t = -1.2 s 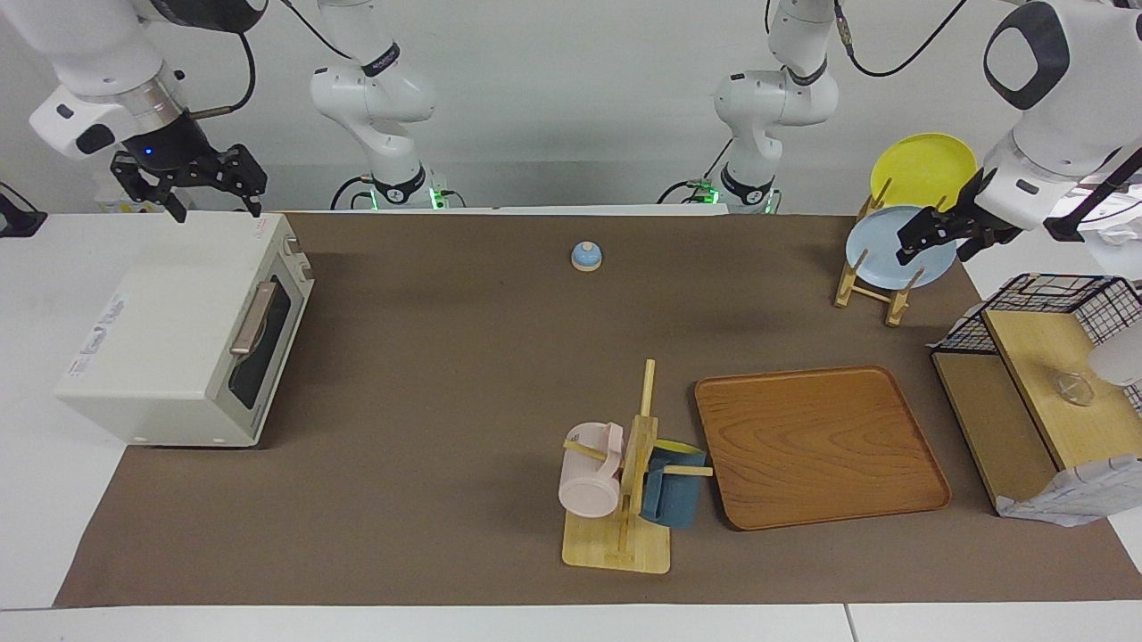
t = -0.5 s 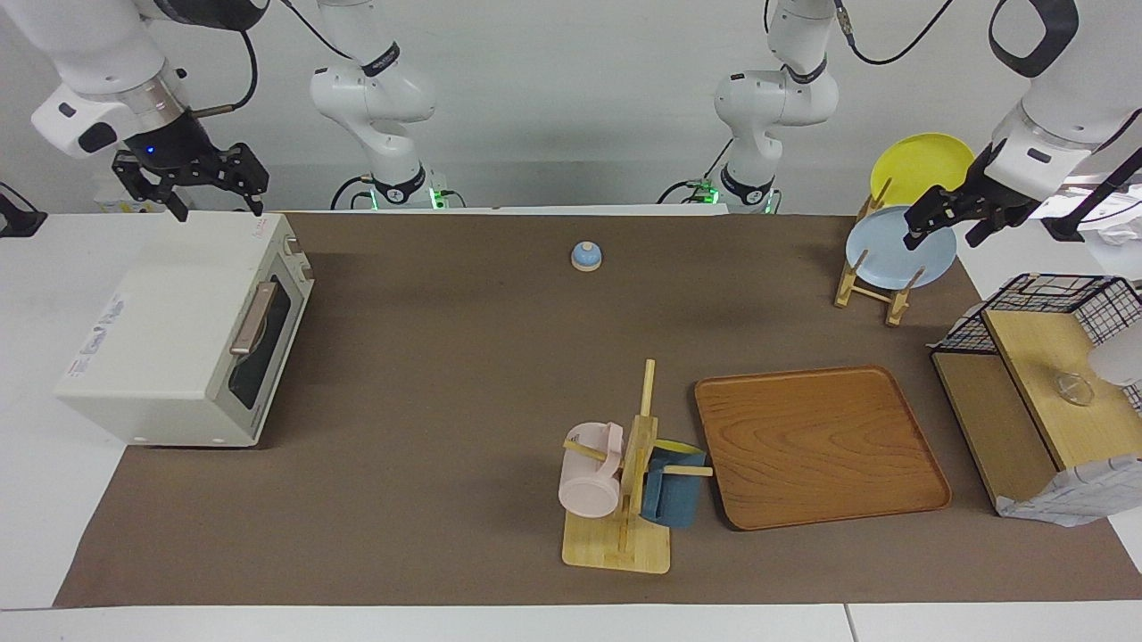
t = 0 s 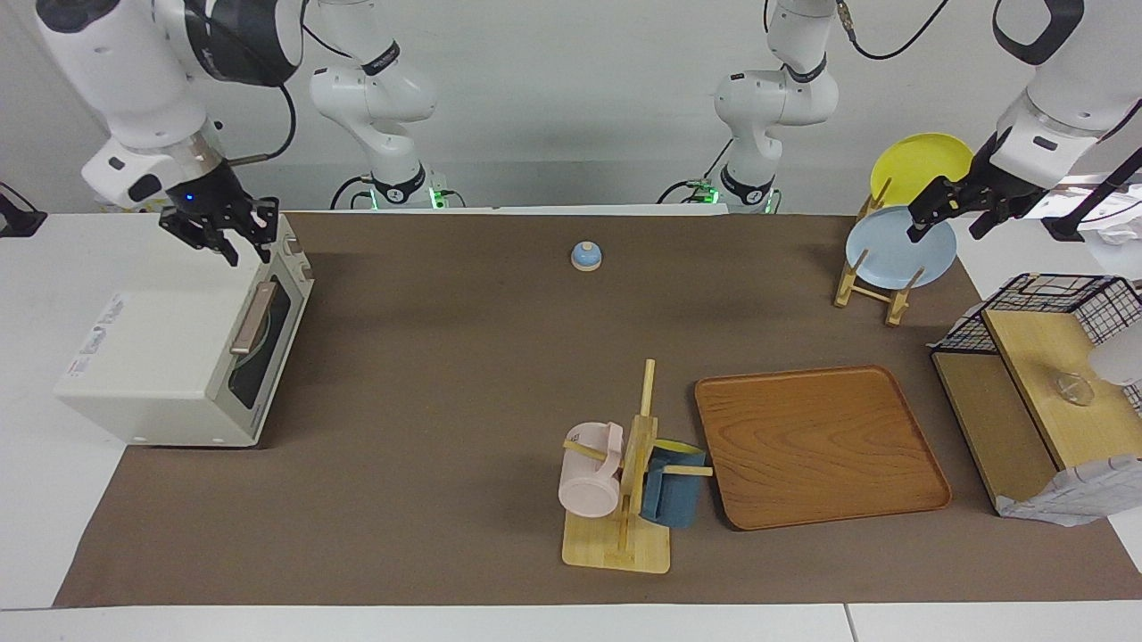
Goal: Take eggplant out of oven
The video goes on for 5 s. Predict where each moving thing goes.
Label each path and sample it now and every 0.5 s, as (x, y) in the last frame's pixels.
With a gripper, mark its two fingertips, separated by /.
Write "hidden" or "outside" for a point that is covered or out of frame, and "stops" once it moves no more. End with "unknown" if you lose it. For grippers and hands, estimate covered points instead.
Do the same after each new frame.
toaster oven door: (262, 346) (262, 346) (262, 346) (274, 351) (303, 361) (320, 368) stops
pale green plate: hidden hidden hidden hidden (256, 335) (265, 336) (268, 338) (268, 341) (269, 346) (335, 347) (502, 343)
dark purple eggplant: hidden hidden hidden hidden (246, 337) (252, 337) (255, 339) (255, 343) (257, 349) (321, 346) (482, 346)
robot's right gripper: (232, 261)/(266, 258) (258, 302)/(258, 302) (253, 308)/(253, 308) (279, 317)/(280, 317) (353, 355)/(354, 355) (373, 381)/(380, 380) (326, 342)/(359, 342) (298, 342)/(328, 343) (314, 343)/(318, 343) (385, 331)/(387, 331) (567, 339)/(568, 339)

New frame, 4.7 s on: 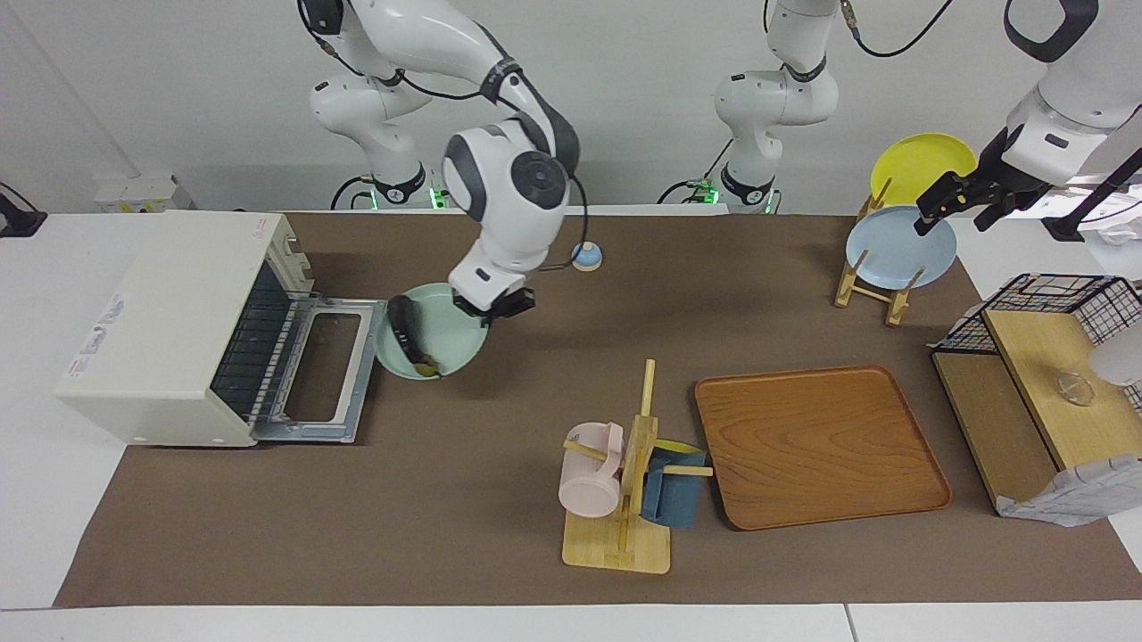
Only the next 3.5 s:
toaster oven door: (323, 369) (323, 369) (323, 369) (323, 369) (323, 369) (321, 368) (296, 360) (270, 349)
pale green plate: (430, 332) (571, 353) (585, 353) stops
dark purple eggplant: (409, 335) (553, 357) (578, 355) (578, 355) (578, 355) (587, 356) (716, 389) (802, 423)
robot's left gripper: (924, 229)/(980, 223) (912, 234)/(967, 228) (880, 264)/(932, 259) (706, 337)/(750, 322) (580, 357)/(620, 340) (568, 371)/(592, 361) (683, 379)/(697, 375) (796, 426)/(812, 424)
robot's right gripper: (485, 325)/(487, 325) (617, 349)/(618, 349) (605, 358)/(636, 360) (454, 362)/(459, 362) (383, 370)/(385, 370) (374, 372)/(375, 372) (349, 355)/(351, 355) (271, 308)/(299, 304)

